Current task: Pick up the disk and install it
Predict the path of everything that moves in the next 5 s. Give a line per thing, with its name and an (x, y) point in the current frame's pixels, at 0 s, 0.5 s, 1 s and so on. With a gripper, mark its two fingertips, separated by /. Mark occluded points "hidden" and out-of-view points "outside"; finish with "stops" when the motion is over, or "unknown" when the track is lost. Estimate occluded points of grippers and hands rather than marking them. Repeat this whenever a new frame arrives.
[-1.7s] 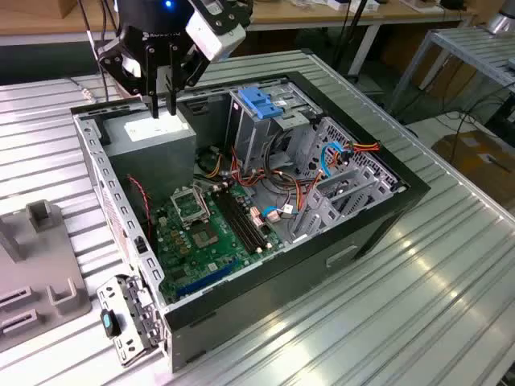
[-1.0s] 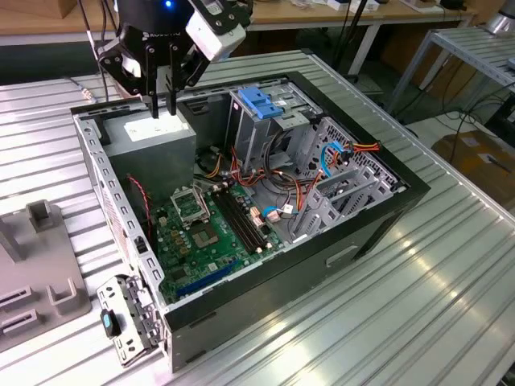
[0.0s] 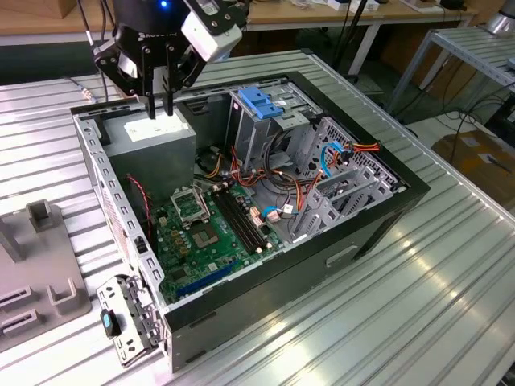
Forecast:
gripper: (168, 114)/(152, 117) (167, 114)/(152, 117) (166, 115)/(150, 117) (165, 115)/(149, 118) (163, 115)/(147, 118) (161, 116)/(145, 118) (160, 116)/(144, 119) (159, 116)/(142, 119) stops

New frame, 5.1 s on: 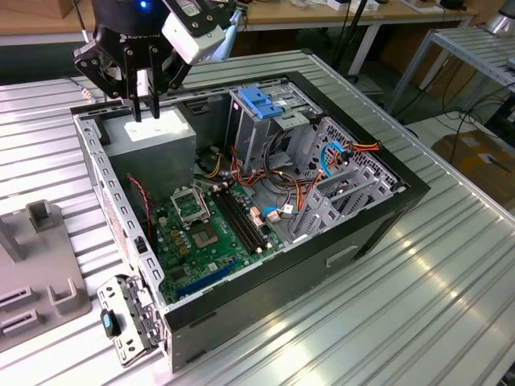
gripper: (154, 117)/(138, 120) (153, 117)/(137, 120) (152, 118)/(136, 121) (151, 118)/(135, 121) (150, 118)/(133, 121) (148, 118)/(132, 121) (147, 119)/(130, 122) (145, 119)/(128, 122) (143, 119)/(126, 123) (141, 120)/(124, 123) (139, 120)/(122, 124)

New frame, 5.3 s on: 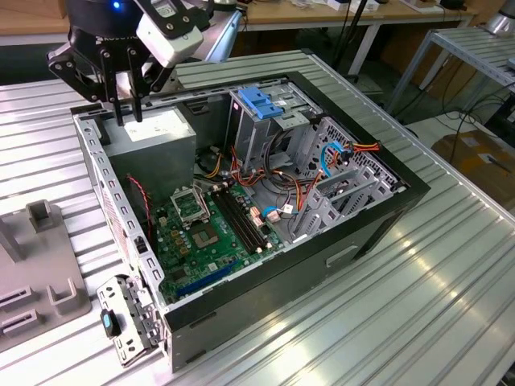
gripper: (138, 121)/(121, 124) (136, 121)/(119, 124) (133, 122)/(115, 125) (130, 122)/(112, 126) (127, 123)/(109, 126) (124, 124)/(107, 127) (121, 124)/(103, 128) (118, 125)/(101, 128) (115, 126)/(97, 129) (112, 126)/(94, 130) (108, 127)/(90, 131)

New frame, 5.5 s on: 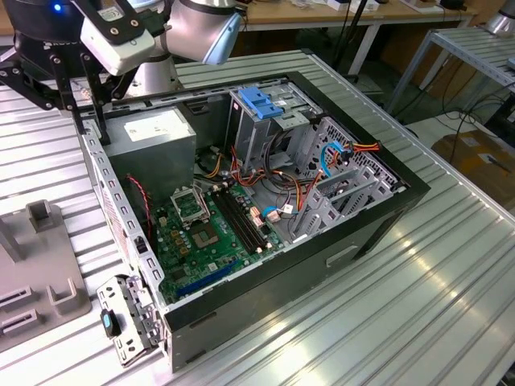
gripper: (103, 129)/(84, 132) (98, 130)/(79, 133) (91, 132)/(72, 135) (82, 134)/(63, 137) (73, 136)/(53, 140) (64, 138)/(44, 142) (53, 141)/(32, 145) (45, 143)/(24, 147) (33, 145)/(12, 150) (25, 147)/(3, 152) (14, 150)/outside

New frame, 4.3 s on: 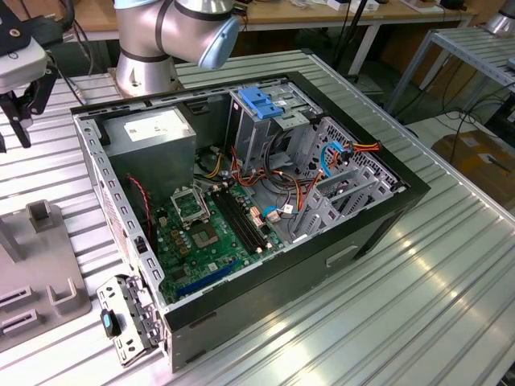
gripper: (29, 146)/(7, 151) (16, 149)/outside (7, 151)/outside outside outside outside outside outside outside outside outside

